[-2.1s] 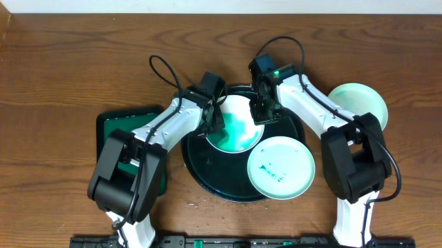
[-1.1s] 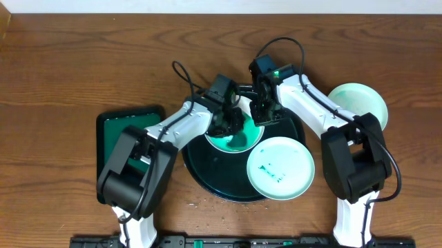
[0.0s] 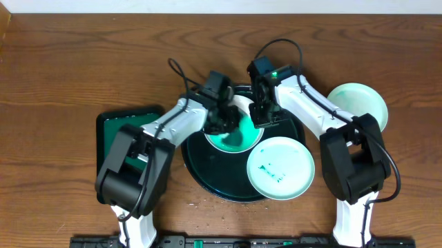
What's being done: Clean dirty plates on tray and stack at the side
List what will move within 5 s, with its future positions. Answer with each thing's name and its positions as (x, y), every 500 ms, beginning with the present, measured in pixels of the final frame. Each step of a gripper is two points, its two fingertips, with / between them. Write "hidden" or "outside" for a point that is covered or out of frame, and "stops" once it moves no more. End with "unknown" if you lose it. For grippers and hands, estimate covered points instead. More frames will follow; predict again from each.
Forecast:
green sponge: (232, 136) (231, 138) (197, 135) (161, 141) (145, 152) (136, 158) stops
white plate with green soap: (234, 124) (234, 124) (231, 125) (231, 125) (231, 125) (230, 125) (228, 126) (226, 127) (234, 118) (249, 106) (259, 102)
white plate with green marks: (280, 168) (281, 168) (282, 164) (282, 164) (282, 164) (283, 164) (284, 160) (286, 157) (285, 158) (284, 161) (282, 163)
robot's left gripper: (237, 129)/(238, 129) (229, 130)/(230, 129) (195, 124)/(196, 123) (152, 129)/(154, 128) (125, 150)/(131, 146) (119, 156)/(141, 144) stops
robot's right gripper: (264, 124)/(264, 124) (264, 124)/(264, 124) (262, 124)/(262, 124) (262, 124)/(262, 124) (262, 124)/(262, 124) (249, 119)/(265, 115) (246, 117)/(259, 115) (252, 115)/(252, 115) (256, 99)/(256, 99) (266, 84)/(266, 84) (257, 95)/(271, 88)

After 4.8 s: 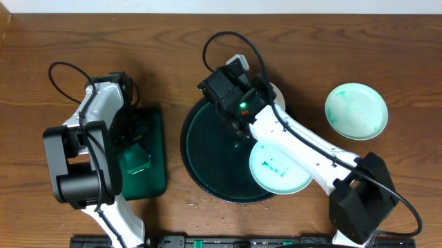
white plate with green soap: (261, 101) (256, 104) (252, 107) (250, 108) (245, 113) (245, 110) (249, 103) (255, 98) (263, 100) (271, 102) (273, 100)
robot's right gripper: (265, 81)/(265, 81) (274, 99)/(293, 98) (274, 119)/(291, 121) (271, 121)/(281, 123) (274, 118)/(274, 118) (268, 103)/(268, 103) (271, 91)/(271, 91) (269, 84)/(269, 84) stops

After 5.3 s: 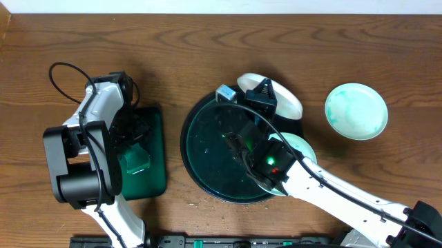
white plate with green soap: (270, 96) (251, 84) (250, 81) (258, 88) (259, 95) (255, 97) (284, 96) (348, 103) (363, 110) (356, 110) (356, 110)
robot's right gripper: (268, 81)/(268, 81) (268, 81)/(268, 81) (268, 80)/(268, 80) (263, 72)/(263, 72) (258, 74)/(258, 74) (265, 87)/(265, 87) (319, 90)/(319, 90) (379, 115)/(379, 115) (394, 123)/(394, 123) (371, 114)/(381, 125) (321, 113)/(347, 120)

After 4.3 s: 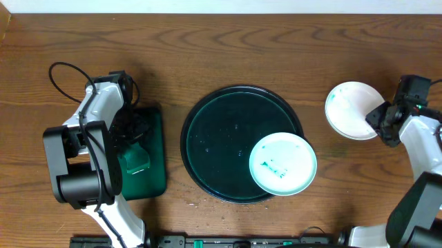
green sponge: (136, 158) (136, 159) (137, 160) (137, 159) (139, 149) (139, 149) (139, 149) (139, 149) (139, 149) (140, 150) (138, 147)
robot's left gripper: (121, 156)/(143, 143) (122, 157)/(142, 145) (133, 158)/(134, 158) (136, 151)/(137, 150) (134, 140)/(142, 137) (134, 142)/(140, 139) (132, 142)/(142, 138) (133, 141)/(142, 137) (133, 142)/(141, 138) (133, 144)/(140, 140) (136, 143)/(138, 142)
robot's right gripper: (376, 120)/(386, 132) (344, 100)/(365, 111) (311, 129)/(331, 132) (304, 134)/(328, 138) (304, 135)/(328, 139) (304, 138)/(329, 141) (305, 141)/(330, 144) (305, 142)/(331, 145) (306, 146)/(332, 149) (305, 148)/(331, 151) (305, 146)/(328, 148)

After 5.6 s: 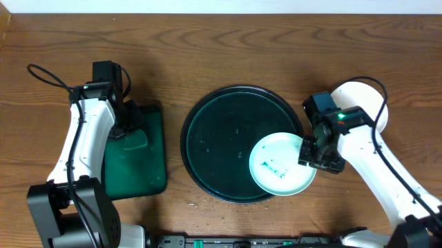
green sponge: (135, 138) (136, 138) (137, 138) (150, 137) (184, 144) (218, 152) (242, 157) (251, 159) (230, 150) (221, 149) (239, 149)
white plate with green marks: (282, 164) (279, 161) (263, 156) (247, 154) (245, 154) (244, 154) (244, 154) (244, 154) (240, 152) stops
robot's left gripper: (128, 129)/(130, 128) (129, 129)/(131, 128) (131, 129)/(132, 128) (140, 128)/(142, 127) (182, 133)/(184, 133) (231, 139)/(232, 139) (241, 148)/(243, 148) (260, 153)/(261, 153) (225, 140)/(227, 140) (216, 142)/(218, 141) (243, 144)/(245, 144)
robot's right gripper: (305, 162)/(323, 167) (308, 175)/(318, 178) (297, 162)/(297, 162) (276, 156)/(276, 156) (274, 154)/(274, 154) (273, 154)/(273, 154) (273, 154)/(273, 154) (274, 155)/(274, 155) (270, 155)/(270, 155) stops

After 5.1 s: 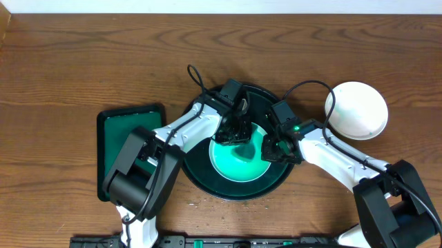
green sponge: (243, 149) (227, 146) (226, 148) (234, 154) (225, 150) (182, 134) (144, 133) (138, 143) stops
white plate with green marks: (240, 152) (240, 151) (240, 151) (240, 151) (240, 152) (240, 152) (240, 152) (240, 152) (239, 152) (242, 142) (250, 141)
robot's left gripper: (247, 141)/(248, 141) (231, 138)/(232, 137) (215, 142)/(216, 142) (232, 149)/(234, 149) (234, 145)/(236, 145) (185, 119)/(186, 119) (126, 121)/(127, 120) (128, 139)/(138, 133) (129, 131)/(141, 122) (132, 128)/(149, 116) (132, 127)/(150, 114)
robot's right gripper: (270, 155)/(270, 155) (271, 156)/(271, 156) (270, 156)/(270, 156) (270, 156)/(270, 156) (270, 156)/(270, 156) (271, 156)/(271, 156) (270, 156)/(270, 156) (270, 156)/(270, 156) (269, 151)/(269, 151) (270, 133)/(270, 133) (274, 124)/(274, 124)

